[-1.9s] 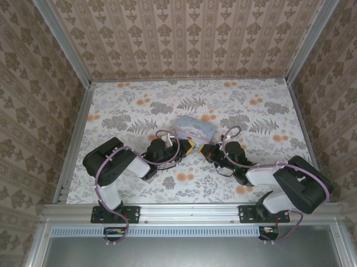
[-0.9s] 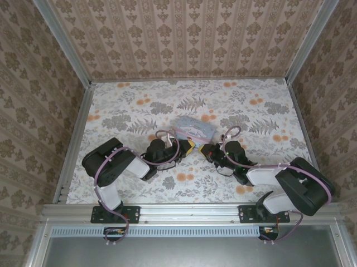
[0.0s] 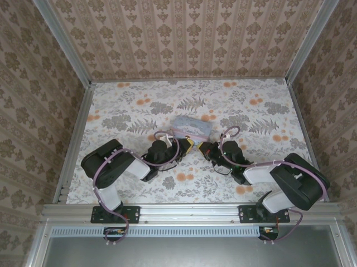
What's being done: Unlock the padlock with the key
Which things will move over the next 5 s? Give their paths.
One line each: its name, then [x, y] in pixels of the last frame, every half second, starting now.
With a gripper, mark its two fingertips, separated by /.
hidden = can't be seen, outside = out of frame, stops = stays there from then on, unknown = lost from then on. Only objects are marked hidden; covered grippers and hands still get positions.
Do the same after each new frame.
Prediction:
light blue cartoon tin box: [191, 130] [189, 130] [188, 129] [186, 129] [184, 128] [182, 128] [181, 128] [180, 128] [182, 128] [184, 129] [185, 130]
small blue padlock: [195, 145] [194, 145] [192, 144] [190, 144] [189, 143] [188, 143] [187, 143] [186, 142] [187, 143] [188, 145] [189, 145]
robot's left gripper: [192, 144]/[193, 143] [191, 143]/[191, 142] [190, 143]/[190, 143] [188, 143]/[188, 142] [187, 142]/[187, 142] [186, 142]/[186, 141] [185, 142]/[185, 142] [184, 142]/[184, 141] [184, 142]/[185, 141] [187, 144]/[187, 143] [188, 145]/[189, 144]
robot's right gripper: [198, 146]/[198, 146] [197, 145]/[197, 145] [196, 145]/[197, 145] [193, 144]/[193, 145] [192, 144]/[192, 144] [191, 143]/[191, 143] [190, 143]/[190, 144] [188, 143]/[188, 144] [187, 146]/[187, 146] [190, 146]/[190, 146] [193, 145]/[193, 146]

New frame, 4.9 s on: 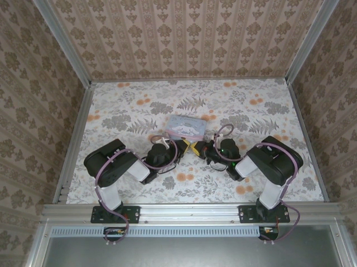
robot's right gripper: [192, 145]/[192, 145] [198, 147]/[199, 147] [199, 146]/[200, 147] [200, 146]/[200, 147] [195, 150]/[195, 151] [194, 153]/[194, 153] [196, 154]/[197, 154] [194, 151]/[194, 151] stops

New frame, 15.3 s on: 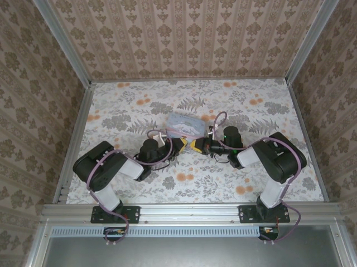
light blue cartoon tin box: [186, 129] [186, 129] [187, 131] [185, 130] [181, 128] [181, 128] [178, 127] [176, 126] [175, 125] [177, 126] [179, 128]
small blue padlock: [189, 144] [187, 145] [189, 146] [187, 144] [185, 142] [185, 142] [183, 140] stops
robot's left gripper: [186, 144]/[187, 143] [186, 145]/[187, 144] [188, 146]/[188, 145] [186, 144]/[186, 144] [183, 142]/[183, 141] [185, 143]/[185, 143] [183, 142]/[183, 141] stops
robot's right gripper: [190, 145]/[190, 145] [189, 147]/[189, 147] [191, 148]/[191, 148] [189, 146]/[189, 146] [186, 142]/[186, 142] [189, 144]/[189, 144] [185, 141]/[186, 141] [183, 139]/[183, 139] [181, 138]/[181, 139] [182, 139]/[183, 139] [182, 138]/[184, 141]

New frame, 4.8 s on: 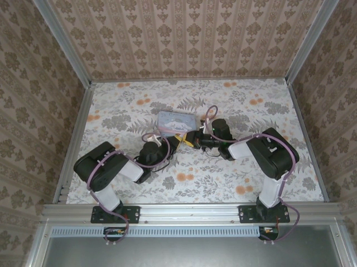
light blue cartoon tin box: [177, 126] [183, 131] [190, 136] [193, 138] [194, 138] [193, 136] [191, 135] [189, 134] [190, 135] [188, 129] [187, 125]
small blue padlock: [182, 139] hidden hidden hidden hidden hidden hidden hidden hidden hidden [193, 144]
robot's left gripper: [181, 140]/[181, 140] [182, 141]/[183, 141] [188, 149]/[189, 148] [190, 153]/[190, 153] [191, 153]/[191, 153] [190, 152]/[190, 151] [188, 150]/[189, 149] [188, 149]/[188, 149] [188, 150]/[188, 149] [188, 160]/[190, 155] [173, 143]/[180, 137]
robot's right gripper: [182, 138]/[183, 140] [184, 140]/[189, 146] [189, 143]/[196, 147] [194, 156]/[201, 153] [190, 163]/[196, 158] [192, 159]/[196, 155] [193, 153]/[194, 152] [192, 153]/[192, 153] [188, 155]/[196, 155] [192, 141]/[199, 142] [194, 138]/[201, 139]

